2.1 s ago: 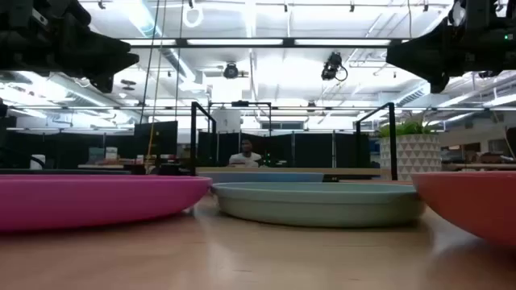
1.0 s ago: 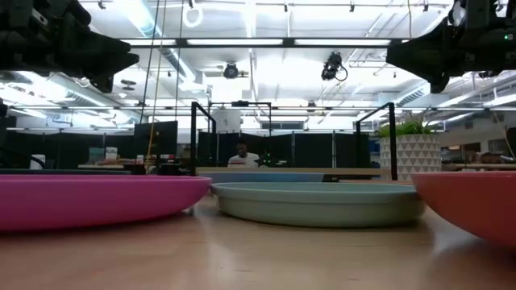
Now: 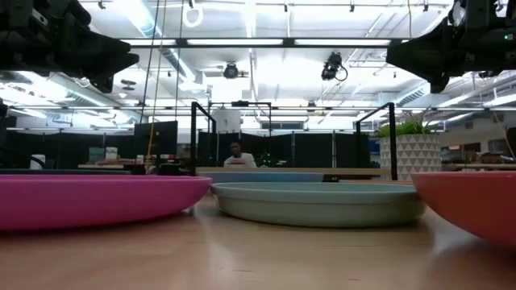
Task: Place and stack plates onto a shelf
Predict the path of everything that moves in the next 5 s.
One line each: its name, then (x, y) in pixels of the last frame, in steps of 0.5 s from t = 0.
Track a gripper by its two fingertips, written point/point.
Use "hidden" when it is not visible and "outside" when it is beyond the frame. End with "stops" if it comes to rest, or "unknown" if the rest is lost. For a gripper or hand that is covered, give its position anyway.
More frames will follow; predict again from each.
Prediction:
robot's left gripper: (138, 58)/(129, 48) (138, 58)/(129, 48) (138, 58)/(129, 48) (138, 48)/(130, 36) (138, 38)/(129, 25) (137, 36)/(127, 25) (146, 49)/(134, 38) (139, 73)/(125, 64) (145, 77)/(132, 67) (145, 78)/(132, 69) (144, 85)/(131, 75)
robot's right gripper: (386, 52)/(385, 58) (386, 52)/(385, 58) (386, 52)/(385, 58) (386, 52)/(385, 58) (386, 53)/(386, 55) (389, 30)/(387, 37) (337, 34)/(337, 39) (314, 75)/(315, 77) (323, 129)/(320, 127) (332, 177)/(316, 167) (323, 190)/(312, 183)

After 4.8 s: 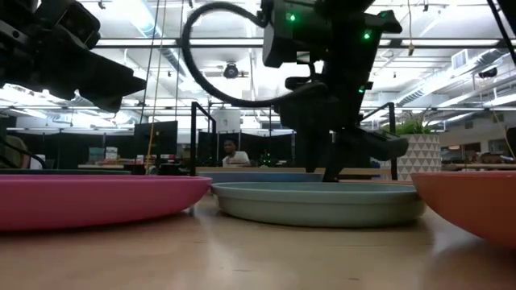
blue plate: (260, 180) (258, 179) (275, 156) (291, 133) (321, 142) (332, 155) (331, 159) stops
small orange plate: (384, 188) (384, 188) (384, 188) (384, 188) (384, 188) (384, 188) (384, 188) (384, 188) (384, 188) (384, 188) (343, 160)
robot's left gripper: (144, 83)/(132, 74) (144, 86)/(131, 77) (144, 88)/(131, 79) (144, 91)/(133, 82) (144, 91)/(133, 82) (144, 91)/(133, 83) (144, 93)/(132, 85) (146, 95)/(135, 88) (156, 98)/(148, 92) stops
robot's right gripper: (326, 183)/(312, 174) (314, 188)/(311, 186) (289, 147)/(286, 146) (315, 115)/(313, 114) (345, 148)/(344, 147) (349, 156)/(348, 154) (343, 154)/(341, 150) (333, 145)/(330, 142) (379, 175)/(378, 172) (397, 201)/(396, 198) (383, 178)/(382, 178)

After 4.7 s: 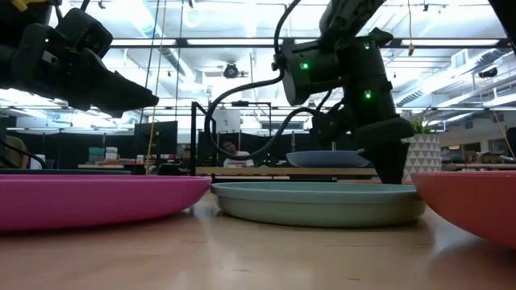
small orange plate: (381, 187) (324, 146) (267, 106) (257, 115) (250, 128) (244, 141) (245, 150) (247, 159) stops
robot's left gripper: (157, 101)/(150, 95) (157, 101)/(150, 95) (157, 103)/(150, 96) (142, 102)/(132, 92) (145, 104)/(136, 95) (144, 106)/(135, 98) (144, 106)/(135, 98) (144, 108)/(135, 100) (145, 103)/(135, 97) (157, 66)/(144, 57) (144, 101)/(141, 91)
robot's right gripper: (393, 197)/(392, 195) (376, 160)/(376, 160) (285, 106)/(284, 106) (252, 115)/(252, 115) (247, 122)/(247, 121) (247, 143)/(247, 143) (251, 145)/(251, 144) (249, 130)/(249, 130) (285, 123)/(282, 125) (309, 136)/(302, 135) (318, 113)/(315, 110)

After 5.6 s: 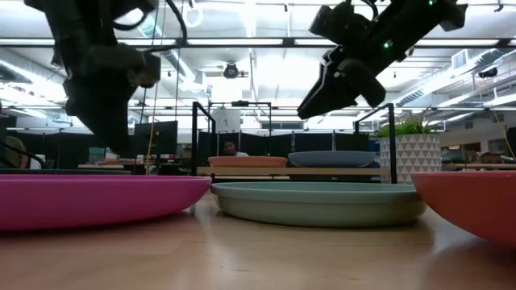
dark green plate: (58, 179) (58, 179) (77, 168) (129, 140) (233, 89) (245, 105) (257, 100) (265, 95) (276, 92) (289, 101) (306, 121)
robot's left gripper: (119, 155)/(124, 152) (116, 182)/(123, 184) (114, 184)/(114, 185) (139, 111)/(138, 111) (223, 67)/(222, 67) (223, 96)/(222, 96) (218, 98)/(217, 98) (220, 94)/(219, 94) (233, 88)/(230, 89) (248, 65)/(239, 69) (190, 86)/(180, 90)
robot's right gripper: (300, 116)/(300, 111) (296, 114)/(296, 109) (292, 112)/(291, 108) (296, 117)/(295, 113) (324, 127)/(324, 123) (331, 94)/(330, 86) (306, 69)/(301, 56) (304, 85)/(297, 77) (309, 90)/(305, 87) (314, 97)/(311, 95) (313, 115)/(312, 113)

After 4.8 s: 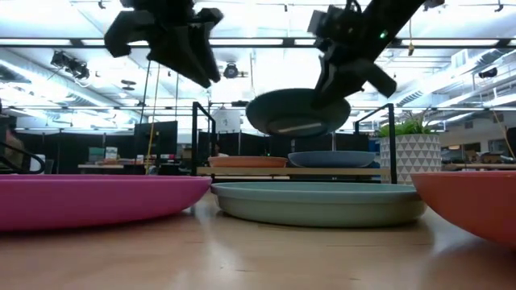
dark green plate: (298, 114) (317, 131) (328, 138) (329, 143) (331, 153) stops
pink plate: (81, 201) (81, 201) (81, 201) (81, 201) (81, 201) (81, 201) (81, 201) (81, 201) (81, 201) (81, 200) (84, 169)
robot's left gripper: (216, 81)/(206, 86) (163, 89)/(153, 92) (144, 75)/(132, 77) (144, 73)/(133, 74) (145, 72)/(134, 73) (152, 70)/(141, 68) (111, 120)/(90, 112) (13, 86)/outside outside outside outside
robot's right gripper: (313, 108)/(311, 106) (321, 125)/(320, 123) (329, 132)/(328, 130) (330, 136)/(329, 133) (328, 134)/(327, 130) (320, 119)/(317, 119) (330, 127)/(328, 125) (313, 116)/(313, 113) (300, 111)/(300, 107) (289, 105)/(289, 102) (288, 102)/(285, 100)

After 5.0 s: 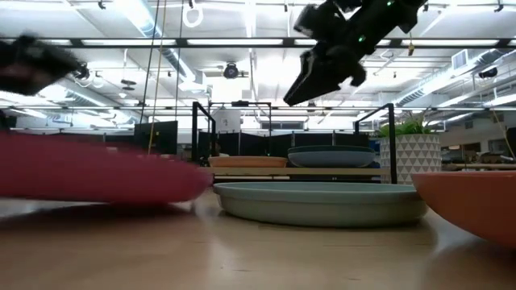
pink plate: (84, 169) (147, 128) (215, 100) (264, 68) (279, 70) (306, 106) (311, 118) (317, 130) (327, 141) (331, 147) (331, 147)
robot's left gripper: outside (67, 91)/(64, 90) (165, 100)/(164, 100) (208, 52)/(207, 52) (228, 48)/(224, 48) (238, 43)/(224, 45) (193, 86)/(175, 89) (177, 106)/(158, 109) (175, 107)/(158, 108) (176, 107)/(159, 108) (184, 88)/(161, 86)
robot's right gripper: (288, 102)/(285, 100) (297, 75)/(288, 73) (318, 45)/(302, 46) (339, 60)/(323, 60) (338, 73)/(333, 72) (350, 97)/(347, 96) (325, 106)/(323, 105) (328, 129)/(327, 128) (334, 135)/(333, 133) (333, 133)/(331, 129) (330, 130)/(328, 128)

